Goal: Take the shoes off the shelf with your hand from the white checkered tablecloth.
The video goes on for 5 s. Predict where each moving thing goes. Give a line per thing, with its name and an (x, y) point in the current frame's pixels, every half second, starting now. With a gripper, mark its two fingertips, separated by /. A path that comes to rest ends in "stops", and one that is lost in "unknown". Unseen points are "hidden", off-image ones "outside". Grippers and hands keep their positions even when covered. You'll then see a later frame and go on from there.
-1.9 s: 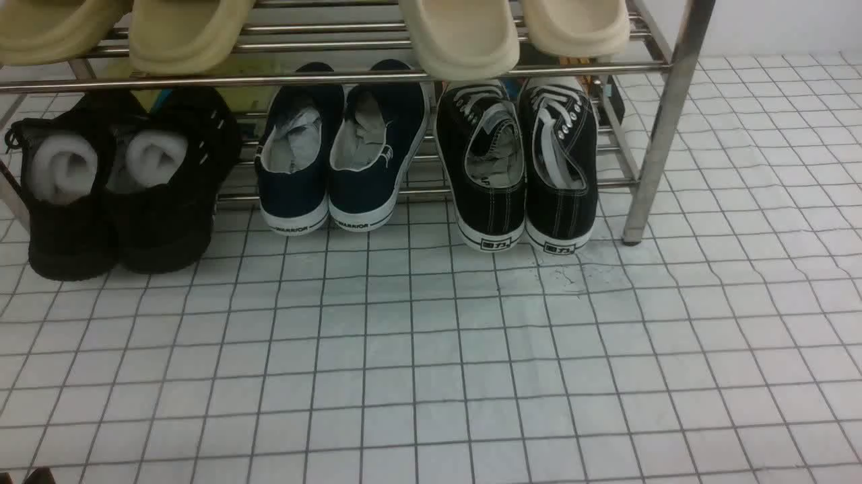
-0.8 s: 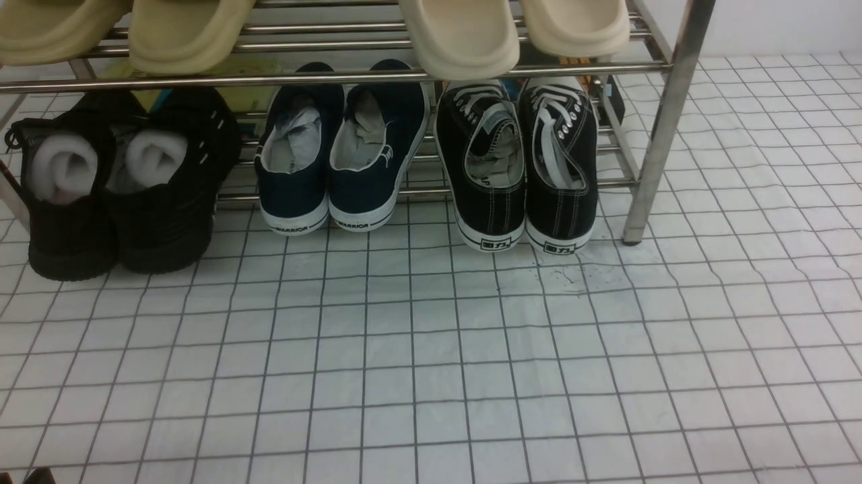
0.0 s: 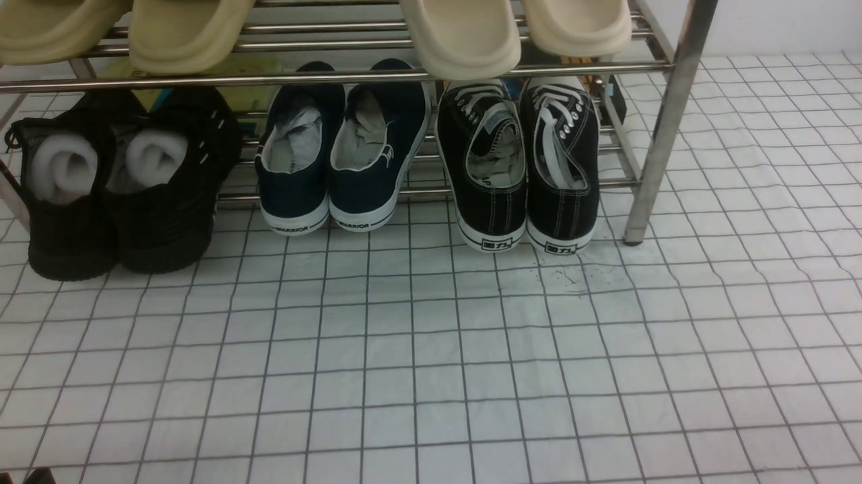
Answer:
black canvas sneaker with white laces: (481, 161) (481, 161) (481, 161) (481, 161) (481, 165) (506, 189) (527, 333) (496, 328) (480, 363) stops
black canvas sneaker with white laces: (558, 161) (558, 161) (558, 161) (558, 161) (558, 161) (558, 161) (558, 161) (558, 161) (558, 161) (558, 161) (577, 193)
robot's right gripper: outside outside (579, 299)/(622, 285) (467, 187)/(511, 167) (442, 202)/(479, 185) (493, 191)/(495, 190) (550, 323)/(552, 321) (496, 339)/(498, 337) (467, 367)/(477, 362) (472, 212)/(518, 191) (511, 201)/(548, 185)

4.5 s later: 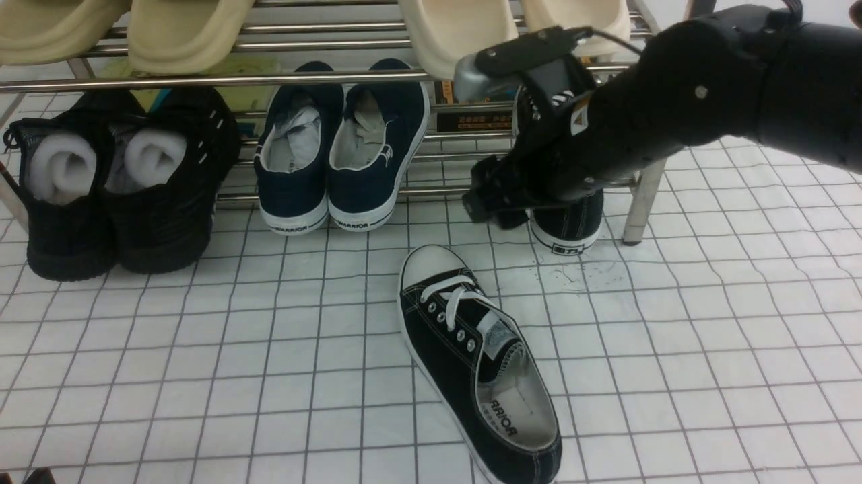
black canvas sneaker with white laces: (558, 161) (577, 193) (597, 225) (595, 266) (581, 315) (573, 338) stops
robot's right gripper: (472, 212)/(518, 191) (511, 201)/(548, 185) (567, 222)/(569, 221) (572, 319)/(574, 318) (570, 381)/(573, 379) (548, 379)/(565, 371) (675, 297)/(685, 291) (815, 337)/(815, 337) (783, 384)/(785, 383) (792, 397)/(794, 396) outside

